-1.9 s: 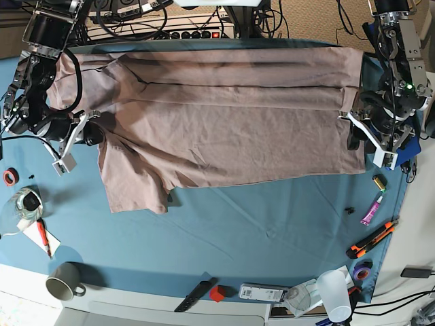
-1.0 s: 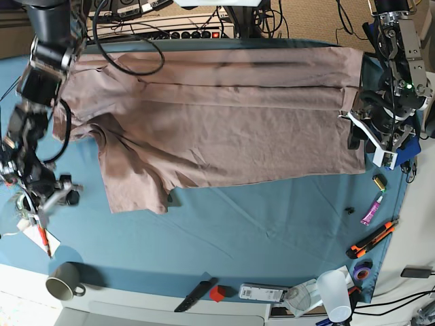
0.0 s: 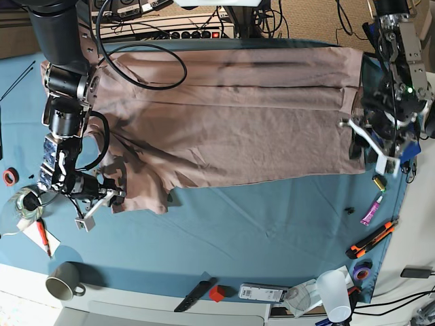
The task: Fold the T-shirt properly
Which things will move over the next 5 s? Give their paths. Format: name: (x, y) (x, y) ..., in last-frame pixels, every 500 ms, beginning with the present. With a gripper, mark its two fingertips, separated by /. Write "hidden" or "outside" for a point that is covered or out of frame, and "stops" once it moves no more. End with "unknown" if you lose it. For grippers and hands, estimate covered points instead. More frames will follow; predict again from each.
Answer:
dusty pink T-shirt: (211, 119) (211, 119) (211, 119) (210, 120) (209, 124) (207, 128) (203, 116) (200, 105) (200, 96) (198, 93) (197, 93)
robot's left gripper: (367, 161)/(351, 158) (365, 174)/(349, 173) (357, 169)/(346, 170) (345, 168)/(345, 168) (350, 191)/(349, 191) (353, 195)/(352, 195) (344, 166)/(343, 166) (357, 150)/(356, 149) (354, 135)/(353, 135) (352, 122)/(351, 121) (349, 104)/(349, 104)
robot's right gripper: (125, 190)/(119, 189) (120, 184)/(113, 183) (117, 183)/(114, 183) (114, 185)/(113, 185) (103, 210)/(102, 210) (89, 202)/(88, 202) (80, 167)/(79, 167) (67, 145)/(66, 145) (60, 113)/(59, 113) (60, 87)/(60, 87) (68, 73)/(67, 73)

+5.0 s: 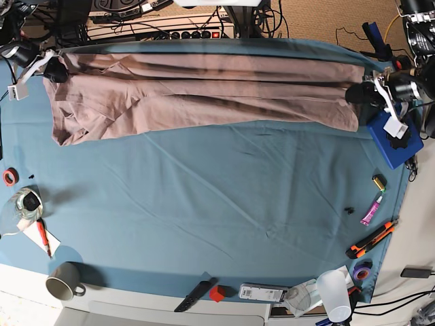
dusty pink T-shirt: (197, 93) (197, 93) (197, 93) (197, 93) (197, 93) (196, 93) (196, 93) (195, 93) (185, 93) (165, 94) (153, 94)
robot's left gripper: (349, 104)/(349, 104) (352, 103)/(342, 99) (378, 111)/(365, 106) (361, 103)/(349, 100) (353, 98)/(340, 95) (353, 97)/(338, 94) (332, 104)/(324, 103) (333, 97)/(329, 96) (321, 107)/(318, 106) (255, 93)/(252, 90) (209, 103)/(206, 100)
robot's right gripper: (68, 73)/(67, 73) (73, 74)/(67, 75) (75, 77)/(68, 78) (75, 77)/(68, 78) (75, 77)/(68, 78) (74, 77)/(68, 78) (68, 80)/(62, 81) (68, 80)/(61, 81) (68, 80)/(61, 81) (66, 90)/(59, 91) (66, 90)/(59, 91)

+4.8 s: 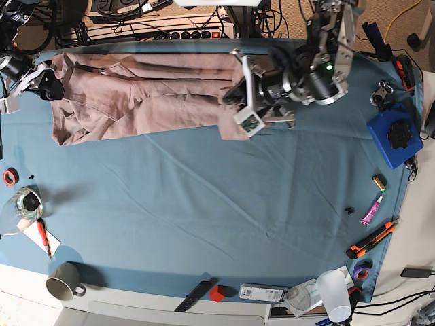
robot's left gripper: (228, 104)/(225, 101) (203, 106)/(200, 102) (189, 99)/(176, 80) (230, 120)/(230, 120) (236, 104)/(236, 104) (173, 86)/(172, 86) (200, 100)/(199, 99) (243, 84)/(242, 84) (243, 77)/(243, 76) stops
robot's right gripper: (65, 90)/(59, 91) (66, 90)/(59, 91) (66, 90)/(59, 91) (65, 90)/(59, 91) (65, 90)/(59, 91) (65, 90)/(59, 91) (64, 100)/(58, 101) (29, 119)/(22, 120) (28, 109)/(13, 106) (80, 103)/(70, 100) (98, 105)/(94, 103)

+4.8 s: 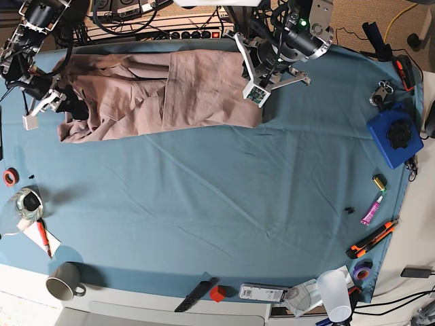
dusty pink T-shirt: (158, 92) (140, 97) (123, 102) (122, 104) (131, 105) (146, 102) (146, 102) (146, 102) (143, 101) (143, 101) (146, 98)
robot's left gripper: (243, 78)/(242, 78) (243, 78)/(242, 78) (240, 75)/(239, 74) (242, 75)/(242, 74) (266, 73)/(266, 73) (278, 72)/(277, 72) (284, 76)/(284, 76) (284, 76)/(284, 76) (303, 78)/(302, 78) stops
robot's right gripper: (94, 107)/(86, 104) (91, 109)/(90, 108) (37, 139)/(36, 138) (56, 130)/(54, 131) (91, 132)/(89, 133) (142, 116)/(140, 118) (145, 111)/(143, 113) (148, 108)/(141, 115) (155, 124)/(148, 132) (119, 116)/(118, 116) (195, 68)/(195, 68)

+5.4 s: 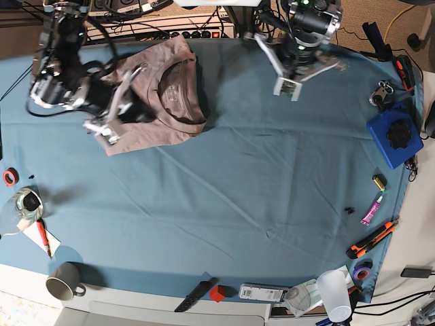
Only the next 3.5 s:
robot's left gripper: (283, 80)/(283, 80) (262, 95)/(262, 94) (271, 97)/(270, 96) (292, 85)/(292, 85) (346, 57)/(346, 57) outside outside outside
robot's right gripper: (157, 108)/(157, 108) (143, 96)/(143, 96) (142, 129)/(141, 129) (101, 145)/(101, 145) (70, 92)/(70, 92) (88, 25)/(88, 25) outside outside

